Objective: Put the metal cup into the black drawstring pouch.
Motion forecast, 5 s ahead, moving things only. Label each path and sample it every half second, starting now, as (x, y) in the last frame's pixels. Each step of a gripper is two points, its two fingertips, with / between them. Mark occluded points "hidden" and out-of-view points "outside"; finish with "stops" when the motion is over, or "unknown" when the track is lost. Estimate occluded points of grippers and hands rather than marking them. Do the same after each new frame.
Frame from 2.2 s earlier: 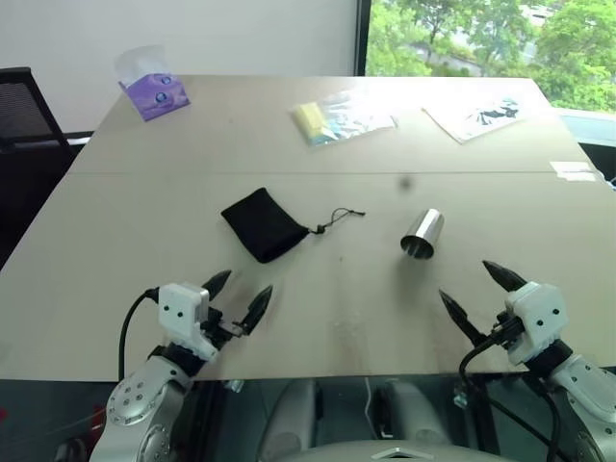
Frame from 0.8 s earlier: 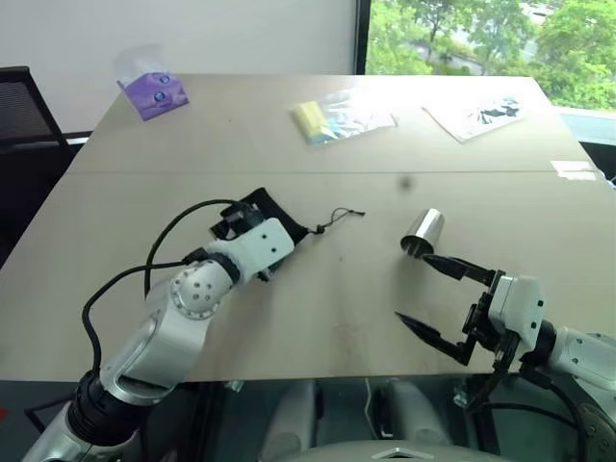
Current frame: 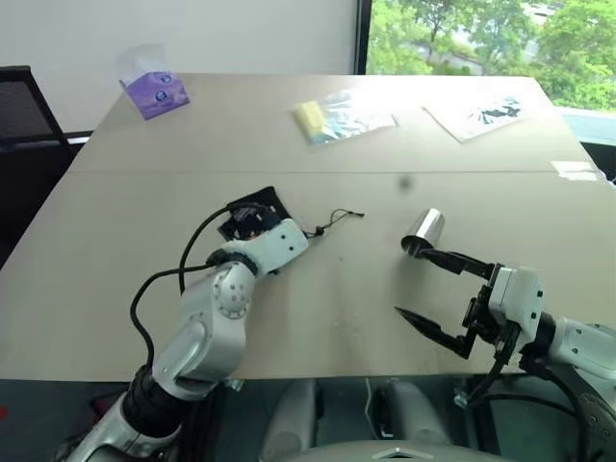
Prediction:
black drawstring pouch: (267, 224) (268, 223) (279, 229) (283, 231) (279, 226) (290, 222) (297, 221) (298, 217) (302, 201) (303, 182) (295, 167)
metal cup: (423, 234) (423, 234) (423, 234) (430, 233) (440, 233) (398, 243) (352, 249) (324, 246) (315, 223) (311, 198) (303, 179)
left gripper: (281, 234)/(292, 244) (285, 233)/(293, 243) (299, 239)/(304, 246) (303, 240)/(306, 246) (297, 233)/(300, 240) (307, 226)/(309, 232) (315, 223)/(317, 228) (323, 221)/(325, 227) (335, 216)/(337, 222) (339, 197)/(341, 202) (334, 179)/(337, 184)
right gripper: (395, 307)/(418, 251) (404, 286)/(435, 238) (423, 260)/(461, 222) (435, 245)/(462, 219) (440, 237)/(451, 224) (402, 241)/(409, 229) (357, 245)/(362, 233) (327, 243)/(334, 232) (318, 225)/(325, 216) (316, 201)/(322, 194) (307, 185)/(314, 177)

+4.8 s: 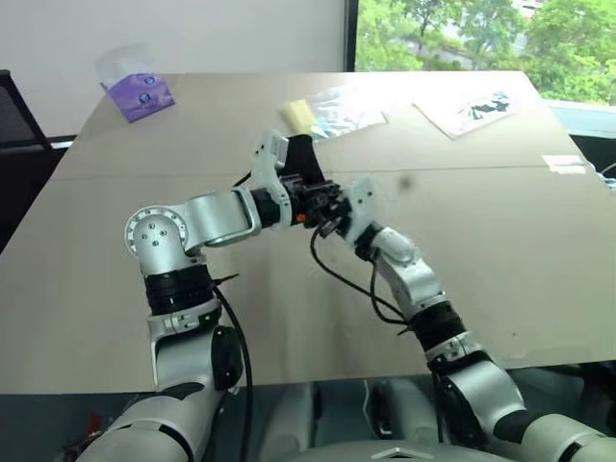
black drawstring pouch: (301, 173) (287, 159) (300, 139) (300, 160) (301, 164) (298, 186) (290, 214) (287, 229) (297, 222) (295, 209) (291, 195)
metal cup: (309, 187) (294, 167) (307, 153) (305, 170) (304, 173) (301, 191) (293, 216) (290, 230) (299, 225) (297, 216) (292, 203)
left gripper: (340, 187)/(342, 193) (326, 167)/(329, 172) (346, 165)/(347, 169) (341, 187)/(343, 192) (338, 190)/(340, 195) (335, 191)/(337, 196) (318, 194)/(320, 198) (311, 196)/(313, 199) (305, 192)/(308, 196) (295, 183)/(298, 188) (285, 169)/(288, 173)
right gripper: (314, 192)/(321, 184) (297, 174)/(304, 167) (315, 167)/(321, 162) (313, 183)/(318, 177) (311, 183)/(317, 177) (306, 197)/(312, 189) (296, 219)/(301, 212) (289, 231)/(294, 221) (293, 230)/(307, 204) (317, 219)/(345, 182) (338, 230)/(367, 196)

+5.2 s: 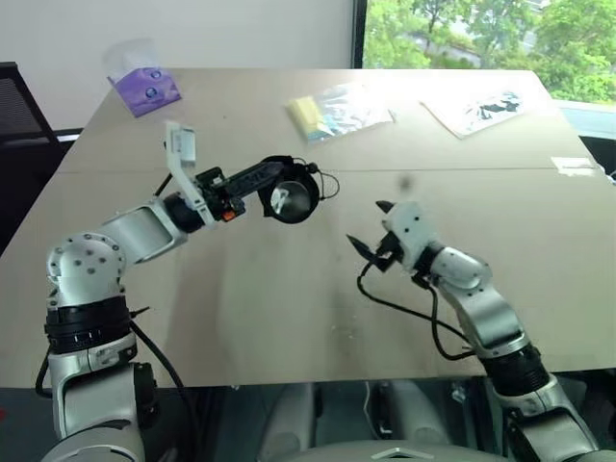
black drawstring pouch: (289, 190) (279, 184) (273, 192) (267, 198) (264, 201) (266, 204) (267, 211) (278, 223) (305, 227) (334, 219) (334, 217)
metal cup: (290, 198) (281, 195) (275, 202) (269, 208) (268, 211) (270, 214) (270, 220) (280, 230) (295, 236) hidden hidden
left gripper: (281, 164)/(284, 167) (273, 156)/(275, 160) (268, 163)/(270, 168) (263, 171)/(265, 175) (261, 173)/(263, 177) (262, 176)/(264, 181) (263, 184)/(265, 189) (270, 199)/(273, 204) (299, 195)/(308, 203) (351, 160)/(371, 175) (378, 155)/(394, 167)
right gripper: (346, 235)/(375, 202) (318, 219)/(348, 189) (305, 210)/(335, 177) (305, 201)/(323, 178) (317, 200)/(326, 190) (313, 213)/(331, 196) (300, 209)/(312, 196) (324, 190)/(326, 186) (362, 159)/(366, 154) (369, 129)/(372, 123) (366, 129)/(370, 122)

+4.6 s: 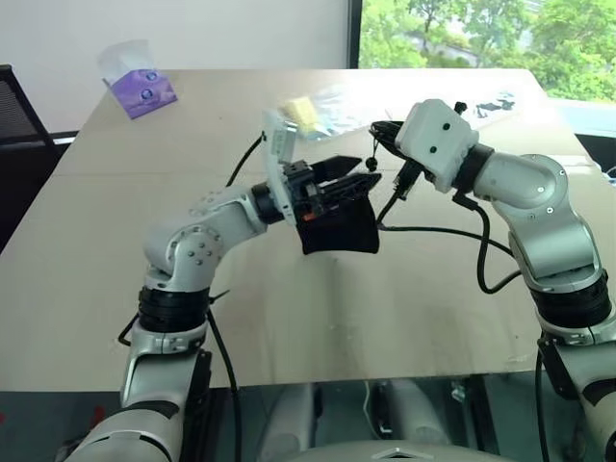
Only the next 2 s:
left gripper: (363, 160)/(382, 175) (382, 154)/(397, 166) (371, 200)/(377, 206) (372, 203)/(377, 208) (328, 194)/(353, 217)
right gripper: (369, 130)/(372, 123) (366, 129)/(370, 122) (433, 123)/(436, 117) (464, 151)/(466, 146) (462, 232)/(491, 208)

